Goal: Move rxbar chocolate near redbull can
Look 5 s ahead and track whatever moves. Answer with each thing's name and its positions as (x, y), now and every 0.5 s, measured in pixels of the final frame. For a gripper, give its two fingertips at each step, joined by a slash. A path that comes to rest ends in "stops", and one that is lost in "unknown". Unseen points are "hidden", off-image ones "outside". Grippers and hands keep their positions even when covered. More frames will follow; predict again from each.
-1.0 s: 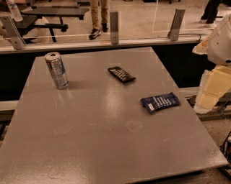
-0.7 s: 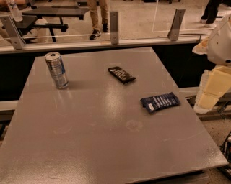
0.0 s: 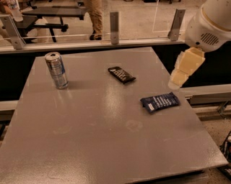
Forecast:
black chocolate RXBAR: (122, 75) (122, 75) (122, 75) (122, 75) (122, 75) (122, 75) (121, 76) (114, 75) (102, 72) (90, 74) (84, 77)
robot gripper with yellow fingers: (173, 87)/(182, 38) (152, 80)/(164, 39) (131, 73)/(147, 41) (120, 75)/(137, 50) (115, 78)/(132, 59) (113, 81)/(128, 67) (117, 79)/(124, 73) (111, 78)/(117, 72) (99, 75)/(105, 68) (89, 78)/(92, 70) (83, 81)/(87, 73)

